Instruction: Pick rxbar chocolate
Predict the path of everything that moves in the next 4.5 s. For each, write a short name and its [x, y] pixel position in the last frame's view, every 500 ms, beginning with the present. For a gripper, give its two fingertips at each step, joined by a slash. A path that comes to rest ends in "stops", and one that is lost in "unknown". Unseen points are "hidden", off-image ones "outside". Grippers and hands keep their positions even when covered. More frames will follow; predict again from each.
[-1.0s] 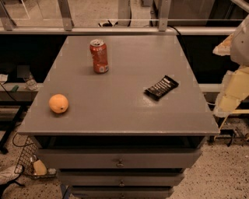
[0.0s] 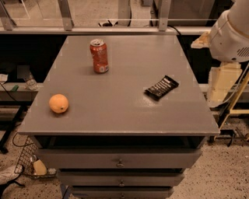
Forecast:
robot gripper: [191, 46]/[212, 106] [173, 50]/[205, 100] [163, 57]/[202, 96] [157, 63]/[196, 98] [153, 69]/[191, 102] [150, 72]/[187, 105] [149, 76]/[182, 105] [150, 81]/[176, 103] [151, 85]/[171, 101] [155, 86]/[169, 99]

